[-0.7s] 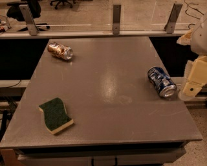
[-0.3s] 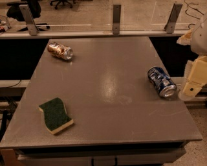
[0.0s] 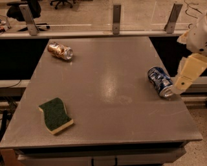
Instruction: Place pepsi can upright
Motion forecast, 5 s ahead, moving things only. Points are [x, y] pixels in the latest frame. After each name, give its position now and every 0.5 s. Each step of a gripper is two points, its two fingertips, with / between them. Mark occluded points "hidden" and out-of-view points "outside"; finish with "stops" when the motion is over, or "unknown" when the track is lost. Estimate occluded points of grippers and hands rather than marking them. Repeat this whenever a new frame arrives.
blue Pepsi can: [162, 82] [162, 82] [162, 82] [162, 82] [165, 81] [163, 80] [158, 75] [151, 67] [146, 59] [144, 57] [142, 60]
robot gripper with yellow fingers: [174, 91]/[178, 40] [161, 83]/[176, 46] [151, 79]/[171, 52] [146, 78]/[166, 58] [147, 80]/[160, 71] [147, 78]/[158, 69] [142, 71]/[153, 63] [137, 63]/[147, 54] [132, 54]/[142, 45] [131, 51]/[139, 41] [132, 55]/[137, 43]

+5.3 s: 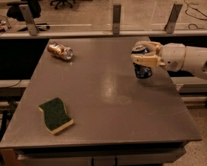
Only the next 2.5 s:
blue Pepsi can: [142, 62] [144, 66] [146, 70] [146, 71] [146, 72] [146, 73]
robot gripper with yellow fingers: [132, 58]/[136, 44] [135, 63]/[138, 48] [137, 67]/[140, 53] [146, 76]/[150, 51] [155, 84]/[159, 49] [161, 90]/[165, 48]

